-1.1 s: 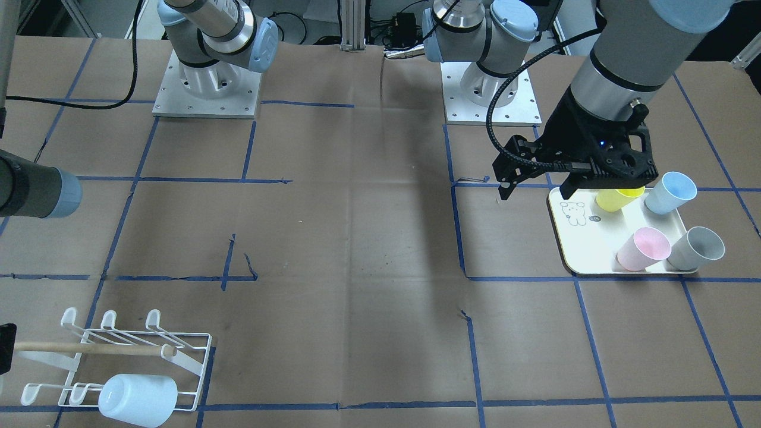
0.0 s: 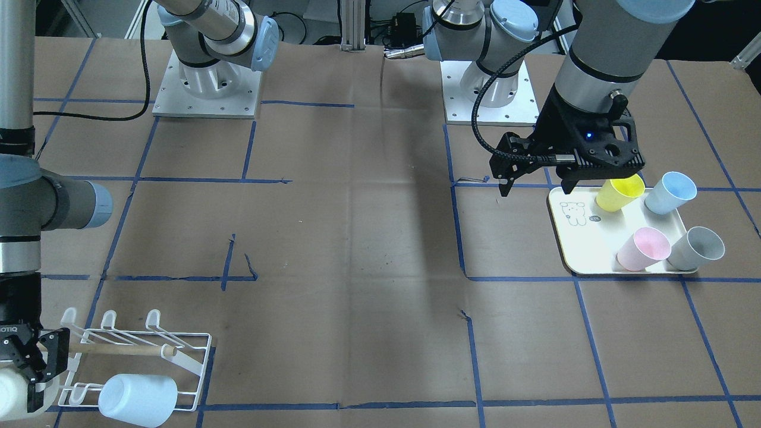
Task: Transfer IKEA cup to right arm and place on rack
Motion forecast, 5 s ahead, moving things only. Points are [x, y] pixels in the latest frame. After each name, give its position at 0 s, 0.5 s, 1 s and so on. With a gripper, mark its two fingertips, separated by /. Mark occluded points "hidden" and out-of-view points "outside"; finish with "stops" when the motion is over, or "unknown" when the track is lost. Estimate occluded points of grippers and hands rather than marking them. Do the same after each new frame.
white cup: [20, 392] [35, 392] [49, 391] stops
robot's right gripper: [22, 411]/outside [31, 405]/outside [32, 399]/outside [30, 374]/outside [98, 292]/[36, 299] [155, 222]/[95, 228] [217, 176]/[153, 183] [232, 168]/[170, 176] [225, 148]/[162, 154] stops

